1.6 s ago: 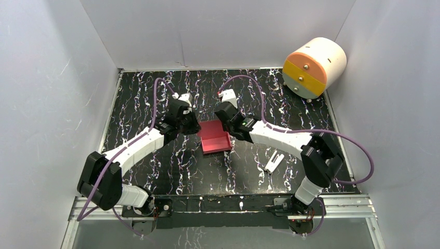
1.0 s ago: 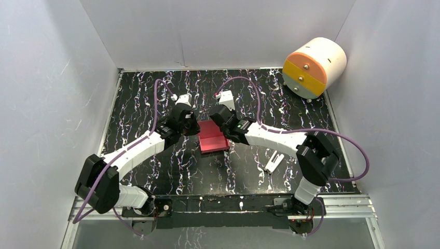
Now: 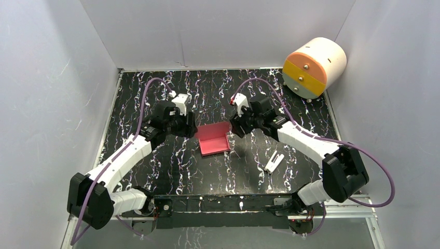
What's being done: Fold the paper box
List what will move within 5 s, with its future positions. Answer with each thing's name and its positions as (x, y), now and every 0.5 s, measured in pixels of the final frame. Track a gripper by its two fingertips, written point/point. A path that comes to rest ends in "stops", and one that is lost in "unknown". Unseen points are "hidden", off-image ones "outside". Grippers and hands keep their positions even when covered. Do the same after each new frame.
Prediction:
robot's left gripper: (186, 127)/(197, 130) (191, 131)/(201, 135) (191, 129)/(196, 131) (194, 132)/(197, 134) (195, 133)/(196, 134) (195, 131)/(196, 131) (197, 127)/(198, 127) (198, 129)/(201, 129) (189, 125)/(196, 129) (189, 125)/(195, 131) (190, 130)/(192, 132)
robot's right gripper: (231, 131)/(239, 122) (227, 131)/(231, 123) (227, 132)/(229, 126) (225, 129)/(226, 127) (226, 129)/(226, 129) (225, 126)/(225, 126) (227, 125)/(227, 125) (227, 123)/(227, 123) (220, 125)/(220, 125) stops

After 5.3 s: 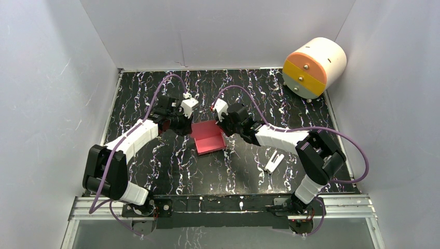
red paper box: (208, 137) (212, 134) (210, 128) (212, 128) (212, 130) (212, 133) (212, 135) stops
robot's left gripper: (191, 131)/(192, 132) (196, 128)/(197, 128) (198, 121)/(199, 120) (200, 121)/(201, 120) (199, 124)/(200, 123) (197, 128)/(198, 127) (197, 131)/(198, 131) stops
robot's right gripper: (221, 126)/(221, 126) (225, 125)/(225, 125) (224, 121)/(224, 121) (226, 120)/(226, 120) (226, 121)/(226, 121) (225, 124)/(226, 124) (224, 127)/(226, 127) (226, 135)/(234, 135) (224, 124)/(237, 123) (218, 119)/(232, 122) (216, 121)/(225, 124)

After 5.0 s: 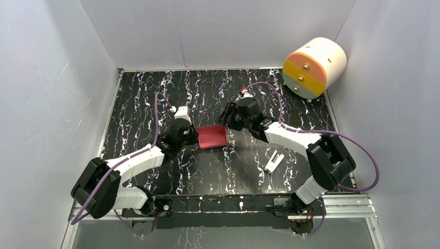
robot's left gripper: (197, 134)/(198, 134) (197, 134)/(198, 134) (197, 134)/(198, 134) (197, 134)/(198, 134) (197, 133)/(198, 133) (198, 133)/(199, 132) (197, 132)/(198, 132) (197, 131)/(198, 131) (199, 125)/(200, 124) (199, 128)/(200, 128) (198, 133)/(199, 133)
robot's right gripper: (216, 121)/(225, 124) (215, 124)/(226, 128) (224, 122)/(236, 116) (225, 130)/(233, 119) (225, 129)/(228, 123) (223, 125)/(223, 124) (222, 124)/(223, 123) (223, 124)/(223, 124) (223, 118)/(223, 118) (223, 122)/(223, 122) (223, 126)/(224, 126)

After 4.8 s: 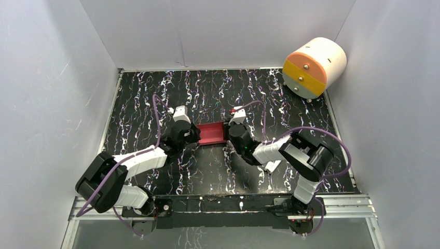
red paper box: (212, 133) (208, 139) (208, 137) (206, 127) (204, 126) (204, 128) (203, 129) stops
robot's left gripper: (199, 130)/(200, 130) (198, 143)/(199, 143) (192, 141)/(200, 140) (182, 135)/(195, 130) (174, 111)/(187, 104) (185, 112)/(197, 105) (189, 115)/(199, 108) (193, 119)/(201, 112) (187, 123)/(196, 116) (181, 116)/(193, 114) (178, 119)/(189, 124)

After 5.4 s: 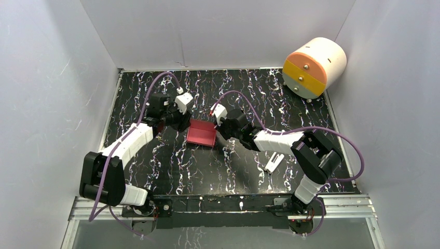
red paper box: (201, 133) (201, 131) (205, 128) (209, 127) (209, 131) (209, 134) (208, 138) (206, 141) (206, 141) (208, 141) (209, 144)
robot's left gripper: (184, 118)/(190, 124) (188, 123)/(189, 123) (192, 119)/(193, 119) (196, 122)/(197, 122) (196, 126)/(197, 126) (197, 129)/(198, 129) (194, 132)/(195, 132) (192, 135)/(193, 135) (193, 136)/(194, 136) (194, 136)/(195, 136) (193, 142)/(194, 141)
robot's right gripper: (218, 128)/(218, 128) (216, 128)/(216, 128) (219, 120)/(219, 120) (221, 118)/(222, 118) (222, 122)/(222, 122) (222, 125)/(222, 125) (221, 130)/(222, 129) (219, 134)/(223, 133) stops

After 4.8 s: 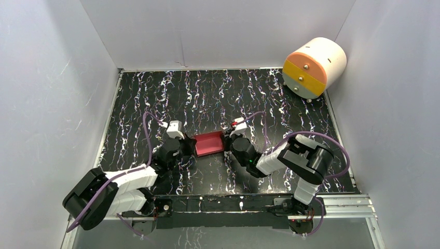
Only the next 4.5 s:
red paper box: (209, 144) (209, 144) (211, 140) (212, 141) (212, 140) (213, 139) (214, 138) (215, 137) stops
robot's left gripper: (194, 139)/(195, 139) (194, 142)/(195, 141) (198, 136)/(199, 136) (197, 141)/(200, 141) (186, 135)/(189, 134) (195, 132)/(198, 132) (199, 133)/(201, 132) (200, 130)/(202, 128) stops

